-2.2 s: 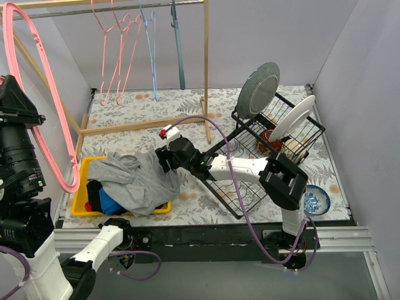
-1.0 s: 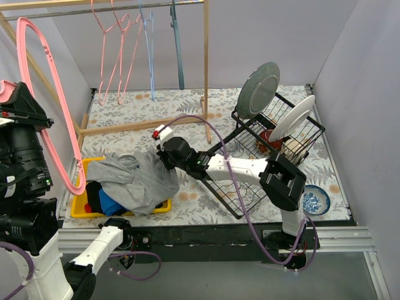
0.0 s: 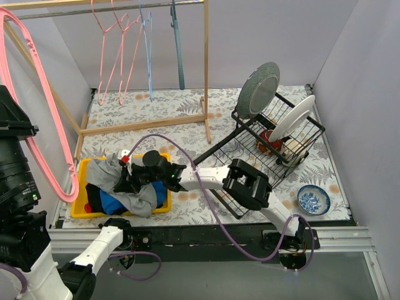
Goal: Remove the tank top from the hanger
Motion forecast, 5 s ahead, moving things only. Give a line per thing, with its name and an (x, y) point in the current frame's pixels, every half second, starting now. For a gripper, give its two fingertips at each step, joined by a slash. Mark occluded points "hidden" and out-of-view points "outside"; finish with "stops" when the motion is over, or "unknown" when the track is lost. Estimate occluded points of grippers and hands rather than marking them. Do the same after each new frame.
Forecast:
thick pink plastic hanger: (31, 105) (78, 109) (81, 112) (82, 115) (73, 122) (64, 130) (96, 113) (110, 103) (121, 95) (133, 87) (65, 69)
robot's left gripper: outside/(1, 81) (67, 79)/(68, 79) (68, 84)/(69, 84) (70, 88)/(71, 87) (57, 96)/(58, 96) (34, 122)/(36, 122) (86, 122)/(87, 122) (89, 124)/(110, 136) (95, 126)/(115, 137) (111, 133)/(112, 133) (66, 117)/(66, 117)
robot's right gripper: (115, 189)/(115, 189) (116, 191)/(117, 187) (128, 179)/(130, 168) (142, 195)/(145, 185) (130, 172)/(131, 155) (108, 112)/(118, 95) (112, 92)/(114, 90) (119, 82)/(122, 80) (145, 62)/(148, 60) (151, 63)/(153, 62) (146, 99)/(157, 87)

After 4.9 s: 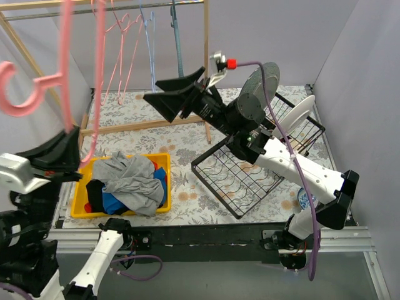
thick pink plastic hanger: (68, 69) (48, 72) (55, 81) (72, 76) (84, 80) (82, 83) (68, 62) (70, 56) (71, 51) (71, 49) (70, 47)
robot's left gripper: (74, 121)/(74, 121) (60, 112)/(60, 112) (70, 112)/(71, 111) (98, 89)/(98, 89) (92, 107)/(92, 107) (85, 99)/(86, 99) (71, 79)/(72, 79) (70, 62)/(71, 62) (74, 66)/(75, 66) (73, 63)/(74, 63) (73, 62)/(73, 61)
robot's right gripper: (145, 94)/(156, 82) (164, 120)/(177, 107) (169, 115)/(184, 103) (188, 113)/(202, 99) (185, 115)/(199, 101) (185, 119)/(200, 105) (190, 116)/(204, 103) (203, 115)/(216, 101) (205, 115)/(218, 100) stops

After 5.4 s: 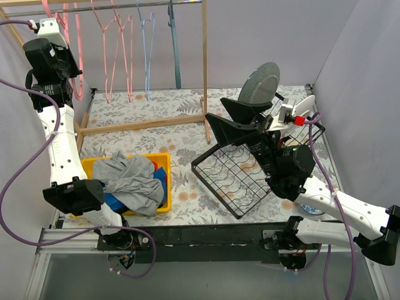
thick pink plastic hanger: (69, 45) (74, 41) (74, 38) (75, 35) (76, 32) (77, 31) (79, 34) (83, 39) (89, 42) (79, 45) (76, 45)
wooden clothes rack: (121, 68) (121, 67) (121, 64) (120, 62) (120, 60) (120, 58) (120, 59) (121, 59) (120, 59) (119, 59) (118, 66)
robot's left gripper: (71, 60)/(72, 60) (77, 57)/(77, 57) (77, 53)/(77, 53) (79, 52)/(80, 52) (78, 44)/(79, 44) (78, 46)/(78, 46) (79, 50)/(79, 50) (90, 62)/(91, 62) (95, 66)/(95, 65) (85, 65)/(86, 65) (81, 69)/(82, 69)
robot's right gripper: (208, 112)/(222, 98) (209, 113)/(223, 99) (210, 112)/(225, 97) (210, 112)/(225, 97) (211, 111)/(226, 96) (210, 114)/(224, 98) (192, 102)/(212, 89) (188, 85)/(210, 75) (192, 66)/(213, 56) (184, 56)/(204, 46) (194, 53)/(197, 52)

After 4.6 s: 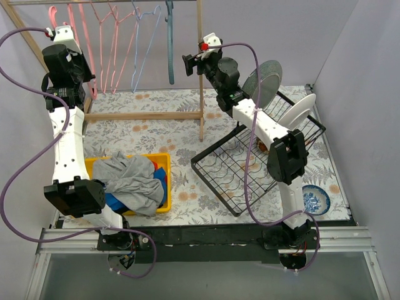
thick pink plastic hanger: (78, 45) (76, 45) (74, 45) (77, 42) (77, 38) (77, 45) (80, 51) (82, 55) (82, 58) (80, 59) (78, 61)
wooden clothes rack: (119, 59) (118, 67) (117, 75) (119, 77) stops
robot's left gripper: (85, 66)/(85, 65) (81, 68)/(82, 68) (80, 68)/(81, 68) (85, 63)/(85, 63) (83, 55)/(83, 55) (83, 55)/(87, 55) (69, 56)/(95, 53) (44, 55)/(75, 47) (40, 61)/(71, 51) (60, 63)/(91, 58) (79, 67)/(108, 67)
robot's right gripper: (184, 56)/(204, 46) (195, 53)/(197, 52) (193, 58)/(197, 57) (195, 61)/(199, 59) (195, 64)/(199, 62) (196, 64)/(200, 62) (197, 64)/(201, 62) (201, 58)/(206, 57) (202, 60)/(209, 59) (194, 62)/(216, 58) (201, 74)/(222, 67)

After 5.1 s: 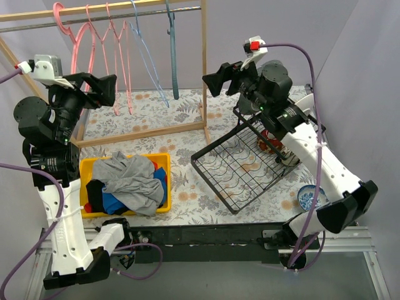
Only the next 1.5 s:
robot's left gripper: (86, 72)/(114, 74) (116, 96)/(138, 102) (119, 102)/(140, 111) (119, 103)/(140, 111)
robot's right gripper: (203, 76)/(224, 69) (217, 111)/(234, 102) (217, 118)/(232, 108) (217, 118)/(232, 108)

